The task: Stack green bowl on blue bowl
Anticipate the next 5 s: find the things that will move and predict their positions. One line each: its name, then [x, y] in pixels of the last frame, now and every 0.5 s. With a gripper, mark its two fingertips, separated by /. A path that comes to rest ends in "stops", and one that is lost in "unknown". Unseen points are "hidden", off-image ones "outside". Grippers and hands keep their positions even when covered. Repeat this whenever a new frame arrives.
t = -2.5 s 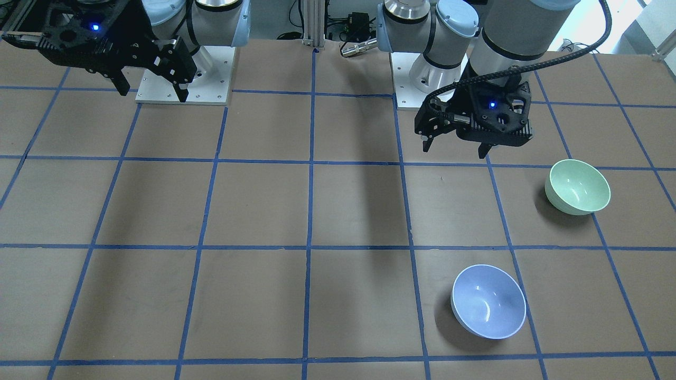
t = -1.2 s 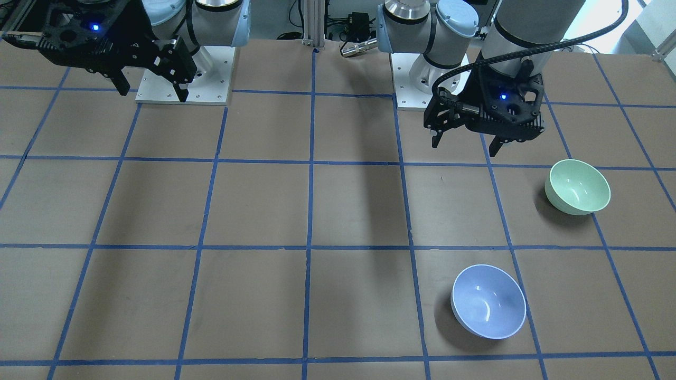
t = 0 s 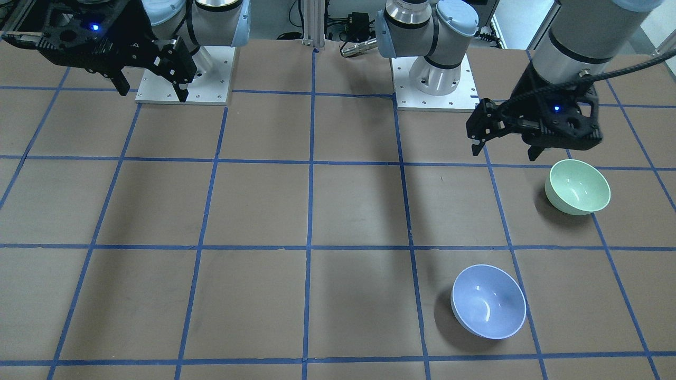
robot's left gripper: [528, 158]/[477, 154] [583, 164]/[536, 159] [628, 176]/[587, 164] [635, 180]/[599, 169] [626, 186]/[594, 178] [618, 194]/[588, 186] [610, 198]/[581, 192] [602, 198]/[575, 192] [599, 197]/[574, 192] [587, 197]/[578, 195] [585, 195]/[581, 195]

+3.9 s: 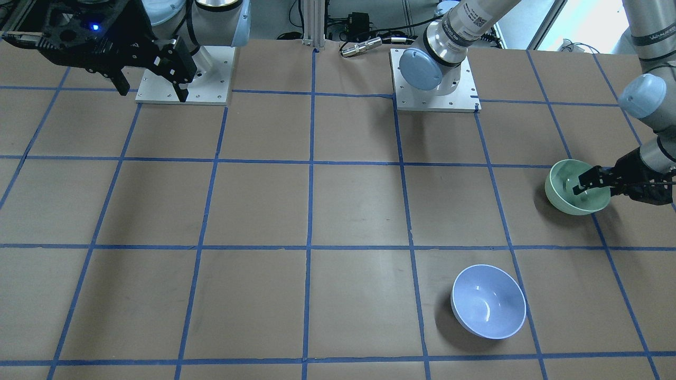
green bowl: [578, 187] [575, 185] [572, 184] [570, 182] [574, 177] [572, 175] [565, 174] [549, 204] [532, 237] [516, 267] [512, 278]
robot's left gripper: [599, 197]/[574, 192] [590, 197]/[577, 194] [585, 196]/[581, 195] [580, 190]/[577, 190] [582, 186]/[579, 185] [592, 180]/[589, 180] [580, 179]/[577, 179] [550, 209]/[547, 210] [535, 244]/[531, 245] [531, 265]/[528, 266] [529, 277]/[525, 278]

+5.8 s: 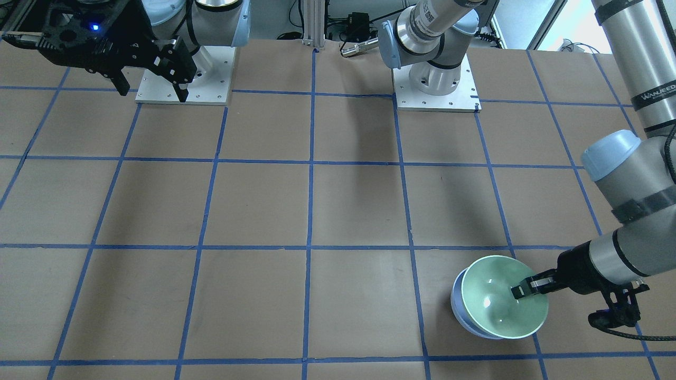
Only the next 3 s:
robot's left gripper: [517, 293]/[514, 294] [522, 290]/[509, 292] [544, 275]/[511, 282] [536, 242]/[492, 244] [508, 191]/[457, 188] [500, 164]/[448, 159] [497, 155]/[446, 150]

